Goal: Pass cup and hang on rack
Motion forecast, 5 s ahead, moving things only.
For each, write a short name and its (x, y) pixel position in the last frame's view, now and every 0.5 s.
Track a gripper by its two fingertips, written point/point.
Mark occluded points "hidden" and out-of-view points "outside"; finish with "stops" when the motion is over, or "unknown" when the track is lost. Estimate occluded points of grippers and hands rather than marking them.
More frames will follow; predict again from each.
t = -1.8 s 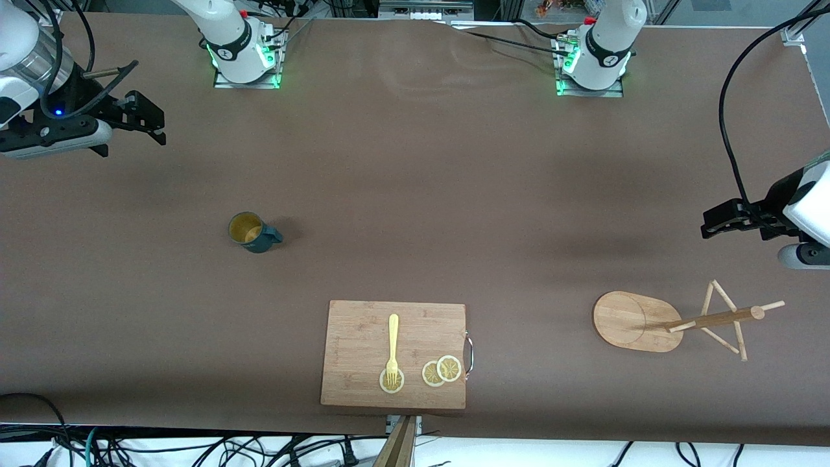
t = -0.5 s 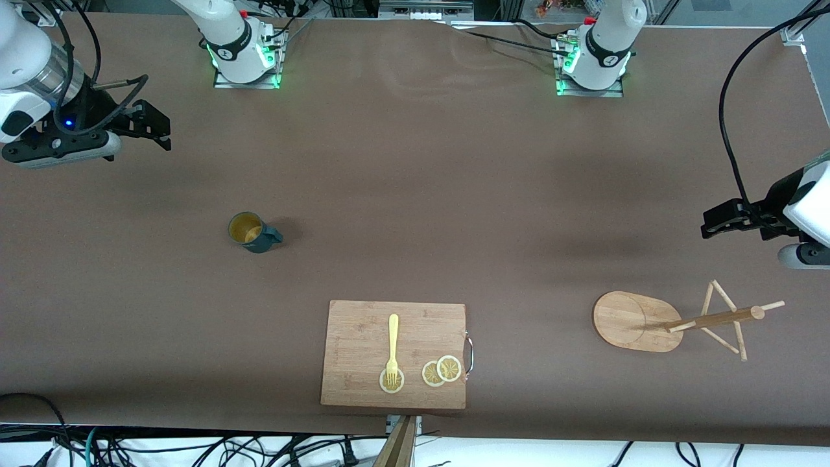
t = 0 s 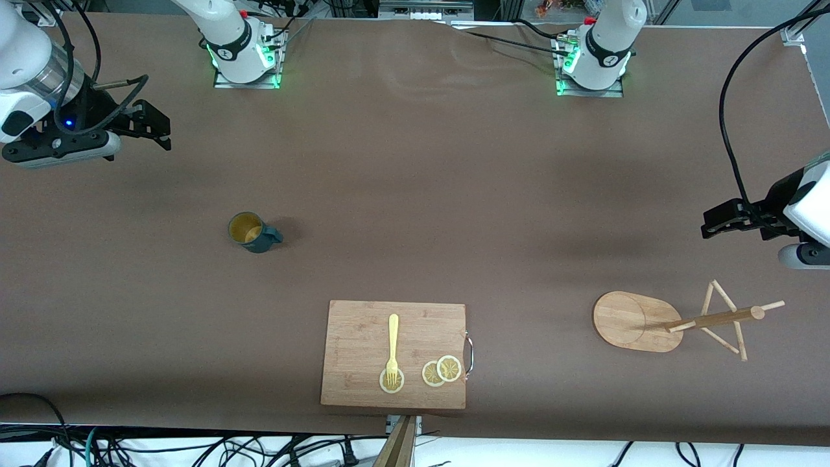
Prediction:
teal mug with yellow interior: (254, 233) (254, 233) (254, 233) (254, 233) (253, 238) (255, 243) (256, 244) (258, 244) (279, 243) (375, 224) (464, 198)
robot's left gripper: (705, 232)/(759, 233) (706, 232)/(760, 233) (706, 233)/(760, 233) (706, 233)/(760, 233) (706, 233)/(761, 233) (707, 233)/(761, 233) (707, 233)/(761, 233) (711, 233)/(765, 233) (711, 233)/(765, 234) (713, 231)/(767, 231) (692, 191)/(741, 194)
robot's right gripper: (115, 156)/(167, 147) (122, 158)/(173, 149) (168, 187)/(210, 179) (198, 209)/(234, 204) (214, 225)/(242, 221) (216, 229)/(240, 227) (212, 234)/(238, 231) (224, 241)/(243, 240) (254, 243)/(256, 243) (351, 223)/(353, 224) (450, 192)/(451, 192)

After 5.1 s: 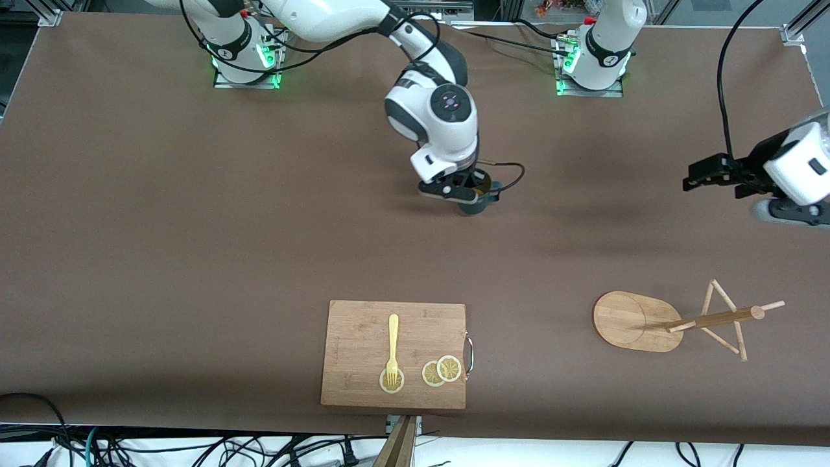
teal mug with yellow interior: (476, 195) (482, 191) (486, 189) (486, 188) (486, 188) (486, 188) (486, 188) (487, 189) (495, 193) (535, 208) (587, 228)
robot's left gripper: (686, 185)/(734, 192) (652, 160)/(679, 193) (616, 165)/(623, 204) (577, 172)/(578, 210) (545, 181)/(546, 215) (516, 179)/(516, 210) (507, 169)/(507, 201) (499, 174)/(499, 194) (501, 187)/(501, 194) (535, 190)/(535, 197) (610, 201)/(607, 205)
robot's right gripper: (457, 188)/(458, 188) (469, 180)/(471, 180) (464, 182)/(482, 185) (417, 186)/(456, 194) (289, 208)/(334, 216) (181, 177)/(226, 176) (132, 169)/(177, 164) (127, 171)/(175, 166) (131, 179)/(180, 173) (115, 178)/(167, 172) (123, 170)/(174, 164)

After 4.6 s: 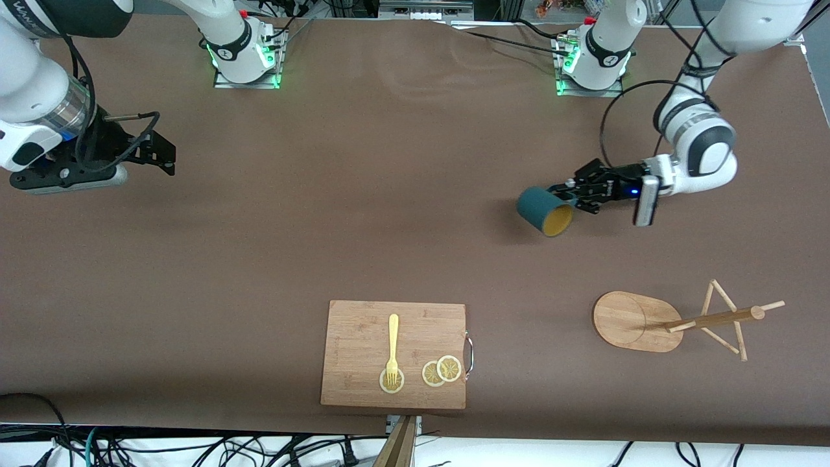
teal mug with yellow interior: (546, 211) (602, 235) (658, 258) (702, 277) (709, 284) stops
robot's left gripper: (555, 191)/(554, 198) (633, 205)/(628, 208) (694, 228)/(686, 229) (722, 254)/(712, 255) (725, 263)/(715, 264) (736, 265)/(712, 266) (730, 243)/(690, 243) (696, 187)/(681, 188) (681, 169)/(695, 174) (688, 174)/(730, 185) (689, 178)/(741, 191)

